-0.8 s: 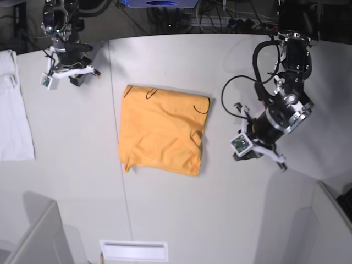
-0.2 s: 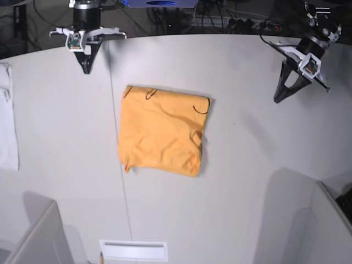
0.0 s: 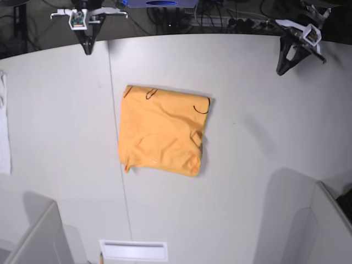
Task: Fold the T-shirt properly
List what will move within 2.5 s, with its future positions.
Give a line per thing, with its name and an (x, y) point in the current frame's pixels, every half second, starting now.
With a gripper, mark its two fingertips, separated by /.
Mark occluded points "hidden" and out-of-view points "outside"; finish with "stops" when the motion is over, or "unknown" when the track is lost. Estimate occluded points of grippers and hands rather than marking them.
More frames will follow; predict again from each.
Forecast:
robot's left gripper: (283, 74)/(282, 74) (288, 34)/(288, 34) outside outside (196, 4)/(196, 4) unknown
robot's right gripper: (88, 54)/(88, 54) outside outside (99, 11)/(99, 11) (99, 20)/(99, 20) unknown

